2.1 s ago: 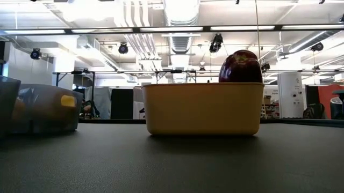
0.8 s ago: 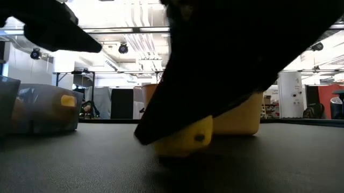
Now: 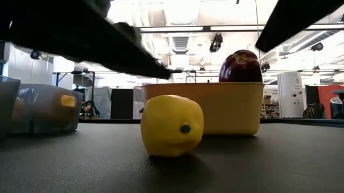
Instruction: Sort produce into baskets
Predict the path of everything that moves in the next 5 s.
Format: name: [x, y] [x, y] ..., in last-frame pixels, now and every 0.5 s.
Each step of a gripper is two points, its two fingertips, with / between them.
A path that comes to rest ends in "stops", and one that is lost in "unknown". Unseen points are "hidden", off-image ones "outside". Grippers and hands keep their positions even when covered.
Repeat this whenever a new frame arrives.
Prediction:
yellow lemon: [172, 126] [166, 124] [141, 124] [104, 125] hidden hidden hidden hidden hidden hidden hidden
left gripper: [169, 76]/[170, 73] [153, 118]/[198, 100] [122, 114]/[186, 102] [103, 72]/[156, 81] [70, 45]/[107, 54] [33, 22]/[53, 25] [4, 3]/[10, 1] outside [5, 29]/[8, 27] outside outside
right gripper: [263, 50]/[257, 46] [266, 49]/[260, 45] [271, 53]/[265, 49] [277, 54]/[270, 51] [273, 56]/[267, 52] [266, 58]/[261, 54] [260, 54]/[255, 50] [254, 30]/[248, 27] [248, 29]/[235, 27] [257, 64]/[231, 61] [247, 69]/[228, 66]

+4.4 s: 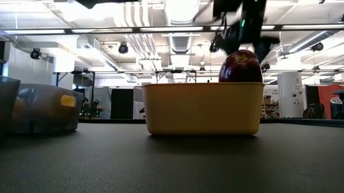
orange oval fruit: hidden hidden hidden hidden [234, 3] [220, 21] [207, 63] [194, 105] [261, 122] [291, 122] [286, 121]
left gripper: outside outside outside outside outside outside outside [177, 160]/[148, 119] [220, 157]/[172, 116] [215, 161]/[187, 127] [305, 178]/[244, 133]
right gripper: [259, 63]/[232, 60] [249, 68]/[228, 65] [239, 74]/[225, 70] [228, 62]/[231, 62] [215, 4]/[272, 19] [202, 17]/[269, 34] [202, 18]/[241, 38] [201, 18]/[214, 42] [220, 15]/[223, 25] [305, 85]/[287, 75] [316, 109]/[291, 91]

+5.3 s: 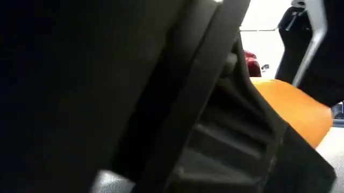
orange oval fruit: [278, 119] [141, 10] hidden hidden hidden hidden hidden hidden hidden hidden hidden
left gripper: [333, 177]/[258, 134] [162, 23]/[129, 23] outside outside outside [92, 28]/[90, 26] [85, 33]/[83, 31] [78, 35]/[76, 33] [80, 36]/[78, 33] [85, 43]/[83, 40] [83, 46]/[82, 43]
right gripper: [291, 98]/[274, 88] [301, 54]/[293, 51] [283, 44]/[277, 41] [264, 35]/[260, 31] outside [152, 4]/[149, 2] [181, 16]/[181, 14] [218, 26]/[220, 24] [263, 32]/[264, 29] [271, 45]/[272, 43] [275, 44]/[276, 41]

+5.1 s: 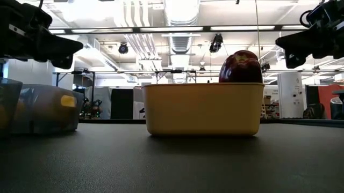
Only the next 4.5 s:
left gripper: [83, 47]/[81, 44] [83, 53]/[82, 51] stops
right gripper: [276, 43]/[277, 40] [271, 54]/[273, 51] stops

